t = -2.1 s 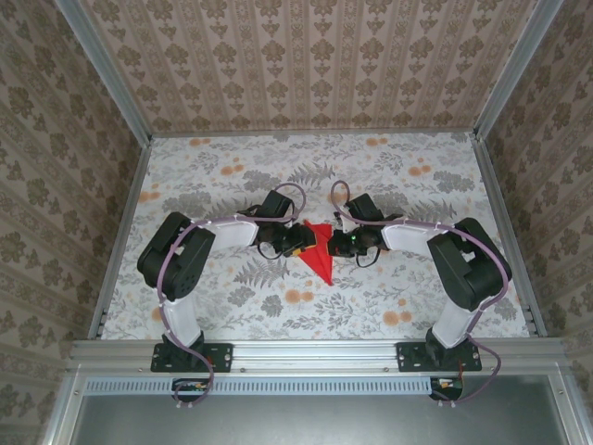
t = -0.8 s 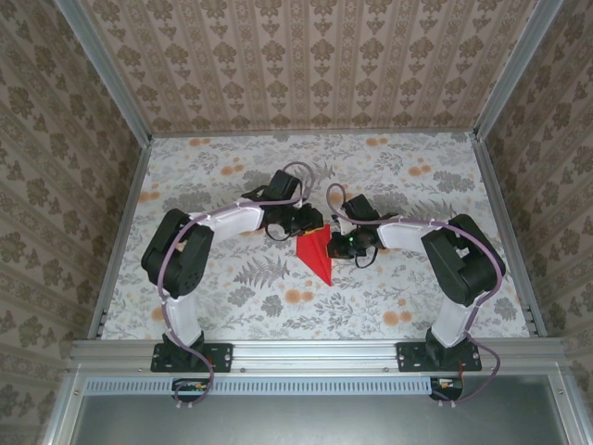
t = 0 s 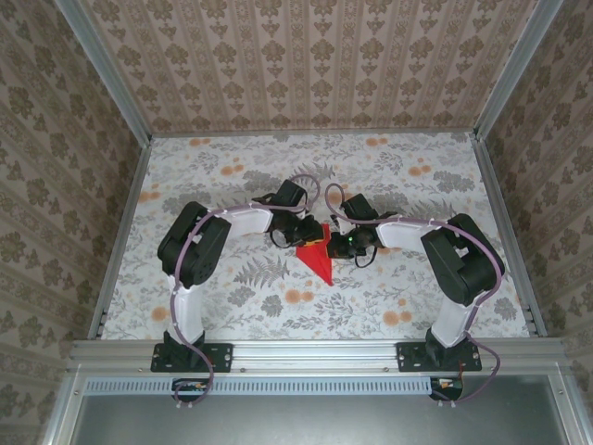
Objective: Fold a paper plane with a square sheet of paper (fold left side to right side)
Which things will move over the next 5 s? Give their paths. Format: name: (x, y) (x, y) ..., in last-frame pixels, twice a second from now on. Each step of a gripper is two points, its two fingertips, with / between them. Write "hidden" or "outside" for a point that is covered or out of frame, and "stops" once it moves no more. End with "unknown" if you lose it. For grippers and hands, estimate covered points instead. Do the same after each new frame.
robot's right gripper: (329, 255)/(329, 255) (328, 254)/(332, 254) (320, 257)/(322, 257) (317, 270)/(319, 270) (318, 273)/(321, 273) (321, 277)/(324, 277) (323, 280)/(325, 280) (328, 287)/(329, 287) (332, 286)/(332, 286) (325, 269)/(325, 269) (327, 272)/(327, 272)

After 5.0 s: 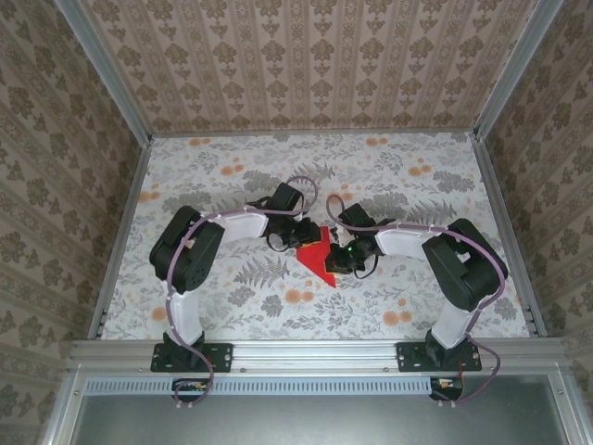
robot's left gripper: (314, 243)/(319, 241) (321, 248)/(323, 247) (321, 254)/(322, 254) (318, 251)/(318, 251) (309, 234)/(309, 234) (296, 222)/(298, 221) (273, 220)/(281, 217) (289, 244)/(300, 240) (299, 244)/(310, 240) (299, 244)/(310, 240) (304, 242)/(316, 237)
robot's right gripper: (327, 272)/(327, 272) (327, 272)/(327, 272) (327, 272)/(327, 272) (328, 272)/(328, 272) (328, 273)/(328, 273) (328, 273)/(328, 273) (327, 266)/(332, 266) (335, 250)/(349, 251) (326, 250)/(340, 252) (326, 246)/(326, 246) (327, 245)/(328, 245)

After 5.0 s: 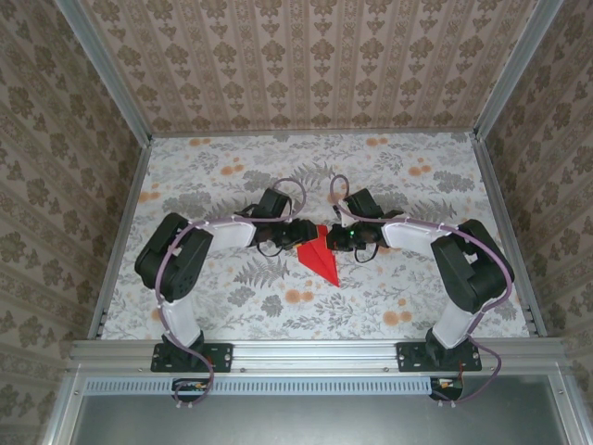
red folded paper: (317, 251) (316, 245) (315, 239) (314, 233) (313, 215) (311, 197) (314, 199) (319, 203) (330, 210) (340, 229) (338, 241)
robot's left gripper: (305, 241)/(316, 237) (310, 238)/(318, 234) (318, 228)/(318, 228) (311, 210)/(311, 210) (299, 177)/(299, 177) (306, 174)/(306, 174) (309, 179)/(309, 179) (300, 188)/(309, 183) (242, 196)/(258, 189) (214, 213)/(232, 204) (222, 216)/(239, 207)
robot's right gripper: (328, 245)/(328, 245) (329, 244)/(333, 245) (339, 236)/(359, 240) (355, 219)/(373, 230) (340, 214)/(349, 226) (320, 206)/(322, 217) (321, 197)/(321, 203) (324, 205)/(324, 206) (332, 217)/(334, 216) (342, 229)/(344, 225) (331, 252)/(341, 239)

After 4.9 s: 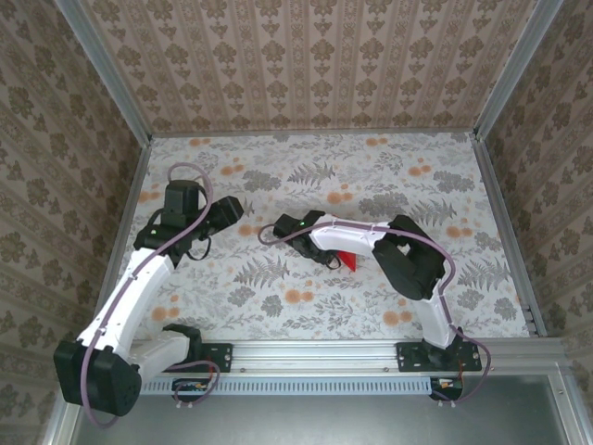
red folded paper: (338, 240) (338, 244) (339, 244) (336, 246) (333, 248) (329, 251) (330, 253) (331, 253) (328, 257) (322, 259) (321, 258)
robot's left gripper: (221, 216)/(238, 207) (244, 223)/(259, 214) (303, 232)/(317, 223) (324, 228)/(326, 226) (312, 227)/(312, 227) (315, 230)/(315, 230) (316, 233)/(316, 233) (307, 236)/(315, 235) (312, 243)/(326, 250) (316, 265)/(334, 278) (310, 267)/(327, 280)
robot's right gripper: (334, 249)/(341, 237) (331, 247)/(358, 234) (357, 227)/(386, 232) (356, 226)/(383, 232) (344, 228)/(360, 231) (332, 229)/(343, 231) (333, 231)/(338, 232) (340, 232)/(341, 232) (337, 235)/(337, 235) (331, 236)/(332, 236) (332, 238)/(332, 238)

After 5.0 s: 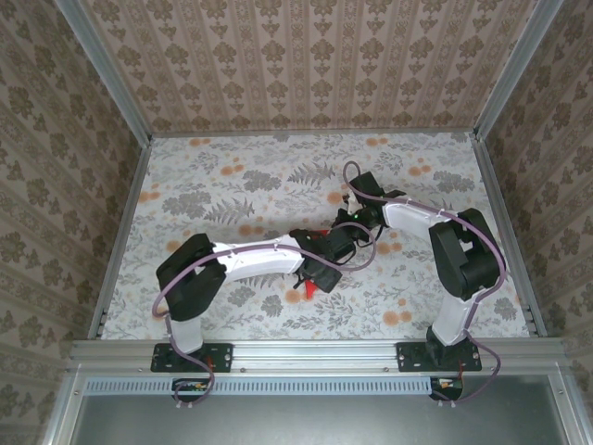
red folded paper: (321, 258) (320, 256) (318, 253) (322, 244) (327, 240) stops
robot's left gripper: (310, 267)/(327, 281) (314, 273)/(320, 277) (316, 273)/(319, 274) (321, 260)/(322, 261) (329, 256)/(329, 256) (331, 256)/(331, 256) (331, 256)/(331, 256) (332, 255)/(332, 254) (327, 256)/(333, 252) (318, 245)/(325, 240) (322, 247)/(328, 243)
robot's right gripper: (332, 237)/(332, 238) (332, 236)/(332, 237) (331, 233)/(337, 235) (353, 221)/(372, 229) (341, 231)/(358, 240) (333, 237)/(346, 244) (330, 238)/(342, 245) stops

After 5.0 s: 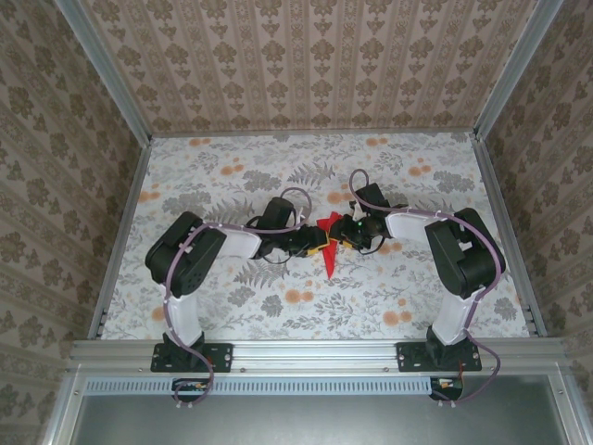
robot's right gripper: (330, 238)/(340, 243) (330, 238)/(340, 243) (332, 216)/(346, 224) (327, 215)/(340, 224) (325, 216)/(338, 225) stops

